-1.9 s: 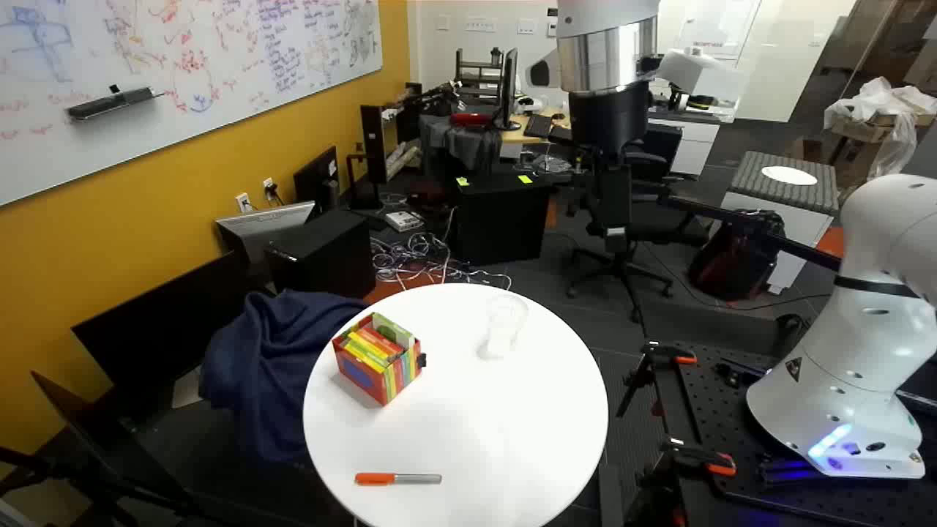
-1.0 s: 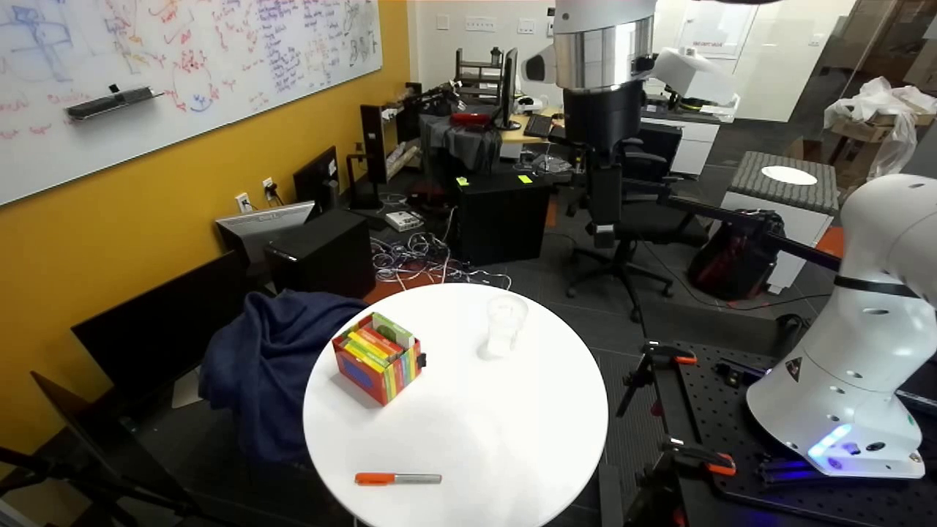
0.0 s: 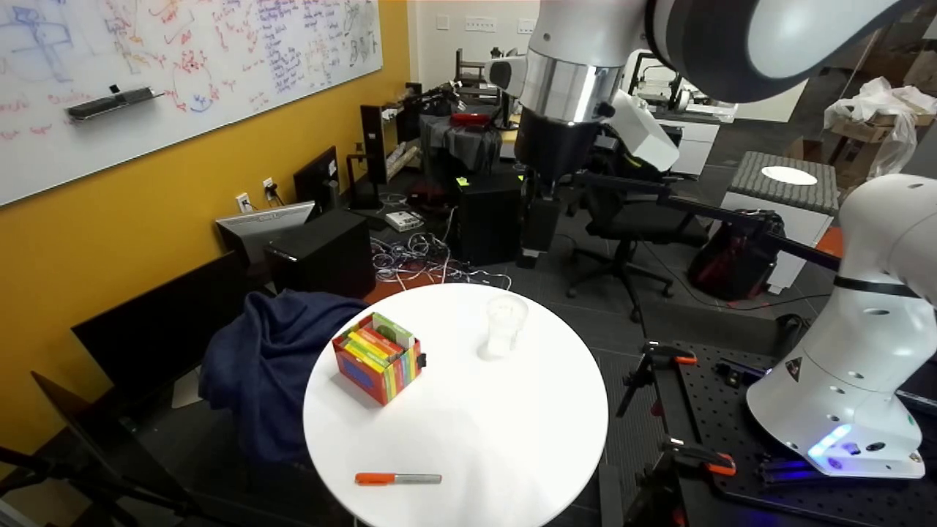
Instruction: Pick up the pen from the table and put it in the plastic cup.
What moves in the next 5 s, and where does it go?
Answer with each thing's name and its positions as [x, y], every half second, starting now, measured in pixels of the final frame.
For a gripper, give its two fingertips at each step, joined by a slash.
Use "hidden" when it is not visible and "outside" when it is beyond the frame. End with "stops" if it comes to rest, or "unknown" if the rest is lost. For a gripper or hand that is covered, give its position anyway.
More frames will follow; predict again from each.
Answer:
gripper: [521, 224]/[522, 265] [492, 251]/[497, 296] [463, 280]/[472, 327] [435, 302]/[441, 350] [415, 313]/[419, 362] [416, 314]/[419, 363] [431, 338]/[437, 387] [429, 366]/[435, 417] [429, 395]/[431, 448] [418, 405]/[416, 458] [404, 418]/[400, 471]

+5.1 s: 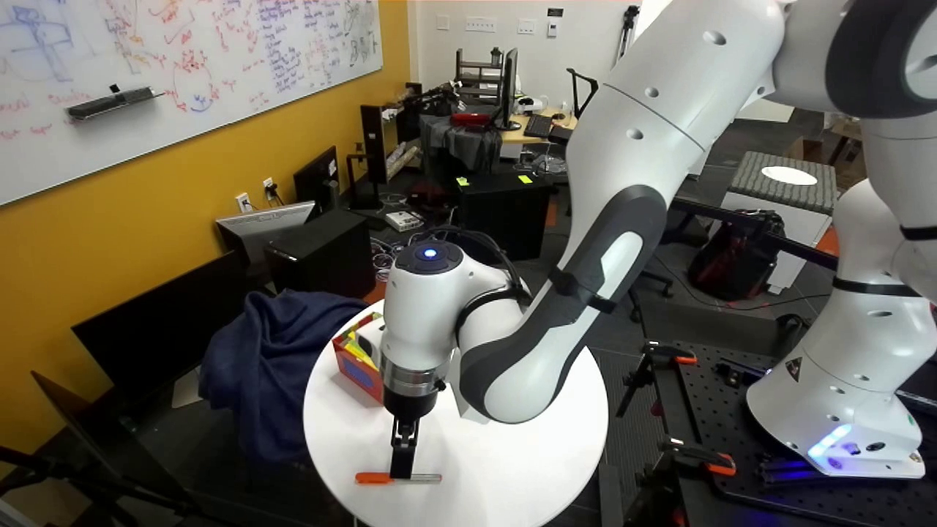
gray pen with orange cap: [398, 479] [398, 479] [398, 479] [398, 479] [398, 479] [398, 479] [398, 479] [398, 478] [396, 474] [397, 464] [405, 448]
gripper: [403, 419]/[398, 472] [398, 431]/[392, 484] [396, 441]/[390, 494] [398, 448]/[392, 502] [396, 449]/[389, 502] [392, 460]/[387, 496] [389, 468]/[386, 489] [390, 473]/[389, 482] [389, 472]/[387, 480] [382, 462]/[381, 470] [387, 447]/[385, 455]

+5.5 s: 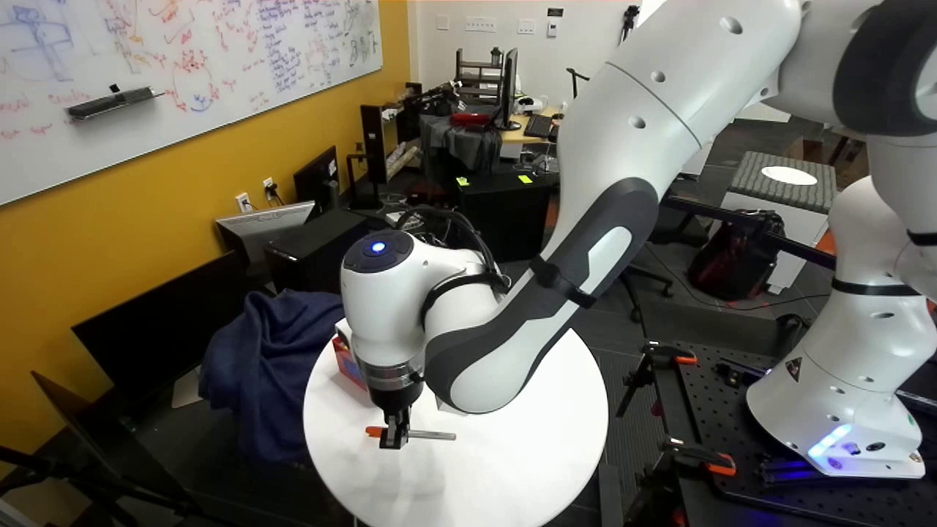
gray pen with orange cap: [411, 433] [427, 410] [442, 387] [458, 359] [471, 328] [477, 311] [477, 309] [477, 309] [478, 306] [480, 294] [479, 285]
gripper: [401, 430]/[400, 438] [416, 412]/[414, 420] [431, 384]/[429, 392] [449, 357]/[447, 364] [464, 323]/[462, 328] [470, 303]/[467, 308] [469, 306]/[467, 311] [470, 306]/[467, 311] [470, 303]/[468, 309] [471, 290]/[468, 295] [472, 279]/[468, 284]

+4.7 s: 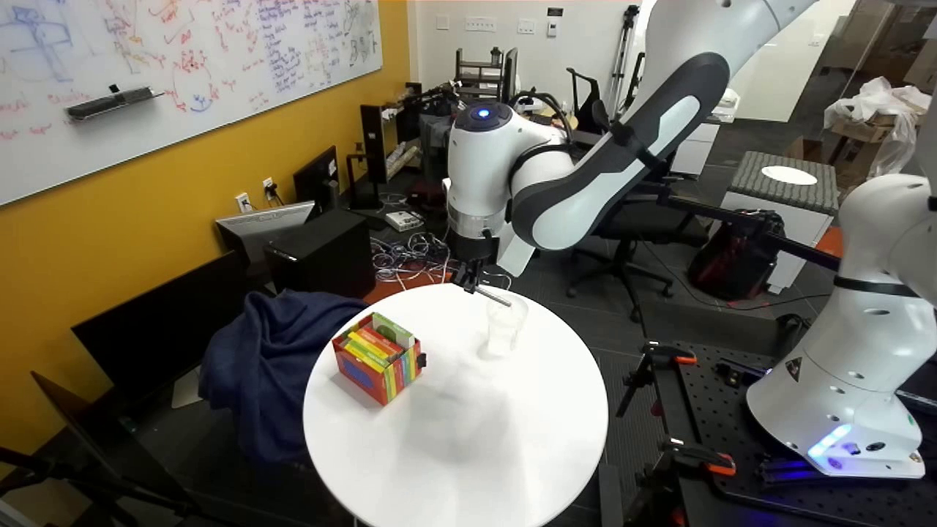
gray pen with orange cap: [480, 290] [479, 282] [482, 278] [487, 277] [492, 277] [496, 273] [498, 270] [499, 273] [499, 275] [497, 285] [507, 322]
gripper: [471, 285]/[468, 290] [473, 278]/[469, 283] [478, 273]/[474, 278] [488, 268]/[483, 272] [498, 266]/[493, 270] [505, 265]/[499, 269] [504, 264]/[498, 267] [500, 267]/[494, 270] [494, 271]/[488, 273] [491, 276]/[486, 279] [501, 273]/[478, 283]

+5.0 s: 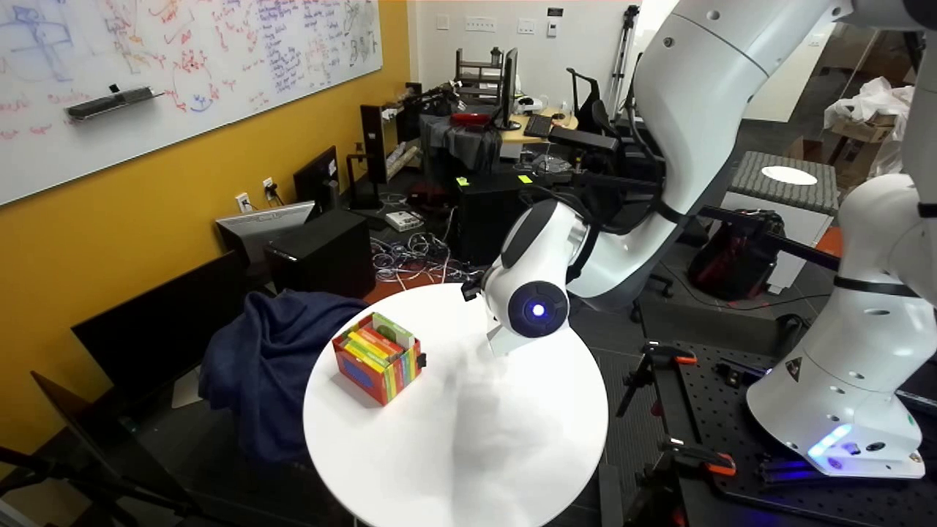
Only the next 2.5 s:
gripper: [501, 273]/[478, 283] [511, 269]/[472, 284] [508, 263]/[468, 278] [500, 254]/[460, 270] [488, 261]/[454, 284] [485, 280]/[461, 312]

